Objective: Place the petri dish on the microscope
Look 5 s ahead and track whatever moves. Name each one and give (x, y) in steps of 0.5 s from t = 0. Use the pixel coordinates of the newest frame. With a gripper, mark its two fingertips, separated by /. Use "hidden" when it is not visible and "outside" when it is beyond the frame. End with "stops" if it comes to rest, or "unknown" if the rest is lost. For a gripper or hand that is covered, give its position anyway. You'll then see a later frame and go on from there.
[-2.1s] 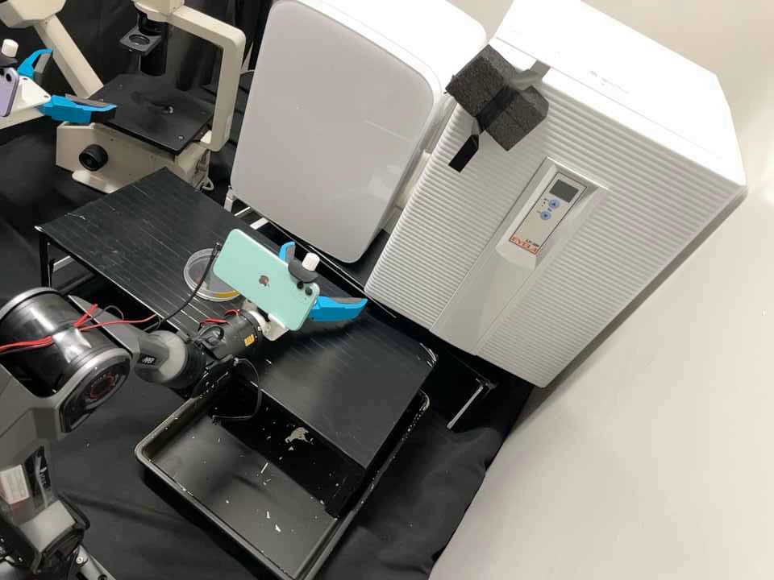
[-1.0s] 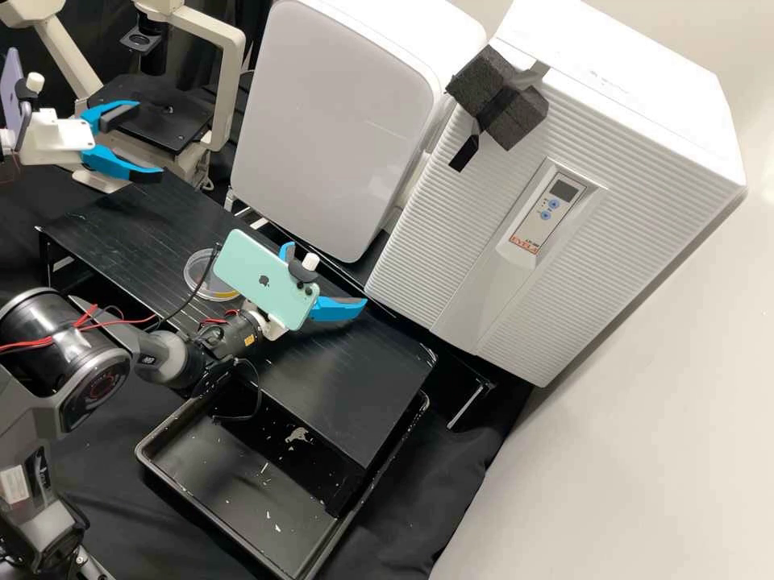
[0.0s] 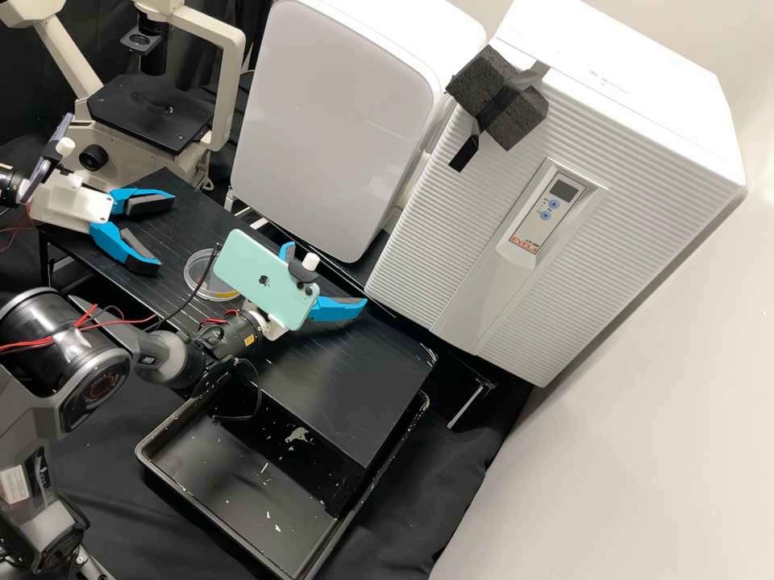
left gripper: (175, 198)/(161, 265) (183, 206)/(160, 277) (201, 217)/(175, 287) (211, 222)/(190, 290) (218, 222)/(195, 292) (223, 227)/(198, 296) (226, 234)/(201, 303) (229, 239)/(203, 308) stops

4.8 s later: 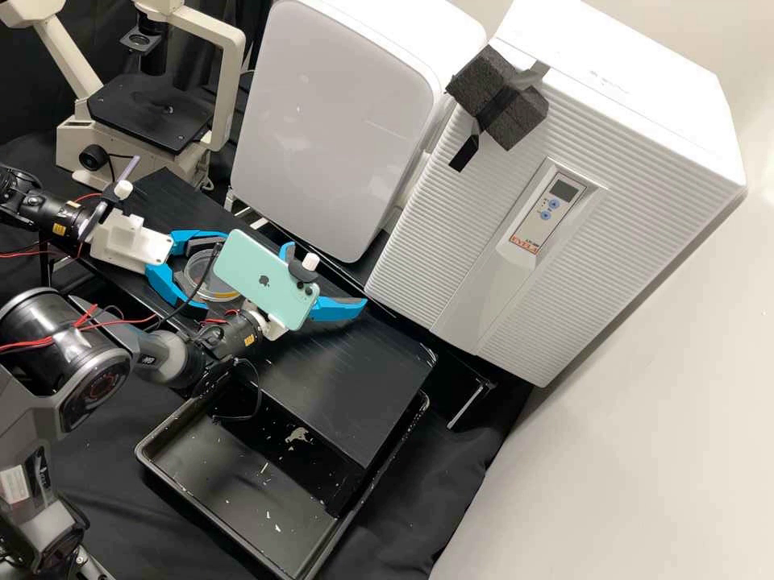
clear petri dish: (214, 274) (214, 274) (216, 273) (218, 271) (210, 256) (180, 193) (145, 133) (135, 105) (148, 99) stops
left gripper: (233, 240)/(208, 308) (233, 240)/(208, 308) (235, 242)/(215, 301) (236, 243)/(221, 294) (228, 231)/(215, 279) (187, 169)/(191, 212) (139, 110)/(164, 147) (123, 82)/(158, 117) (134, 76)/(173, 112) (135, 76)/(174, 117) (98, 77)/(150, 121)

